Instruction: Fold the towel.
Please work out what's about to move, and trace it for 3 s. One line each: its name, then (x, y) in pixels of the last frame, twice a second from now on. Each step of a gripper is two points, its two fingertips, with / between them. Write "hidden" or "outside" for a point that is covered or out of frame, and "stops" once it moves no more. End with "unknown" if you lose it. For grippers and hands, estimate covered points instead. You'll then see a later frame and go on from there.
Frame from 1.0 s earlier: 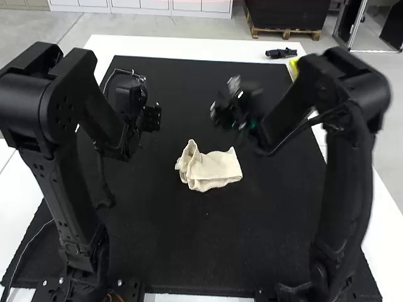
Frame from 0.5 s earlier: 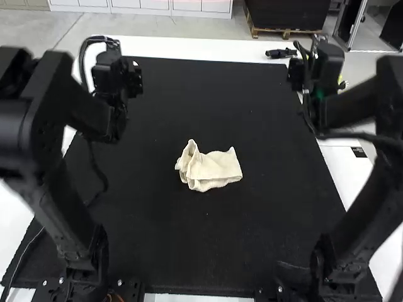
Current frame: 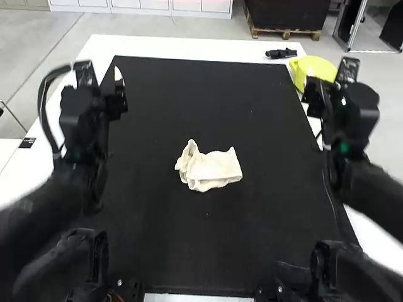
robot's left gripper: (81, 80)/(115, 73) (63, 100)/(100, 91) (70, 111)/(106, 103) (76, 127)/(110, 120) (77, 132)/(111, 124) stops
robot's right gripper: (314, 70)/(349, 73) (329, 93)/(370, 98) (324, 102)/(362, 107) (312, 124)/(347, 128) (302, 138)/(334, 139) (298, 142)/(330, 142) (298, 142)/(330, 142)

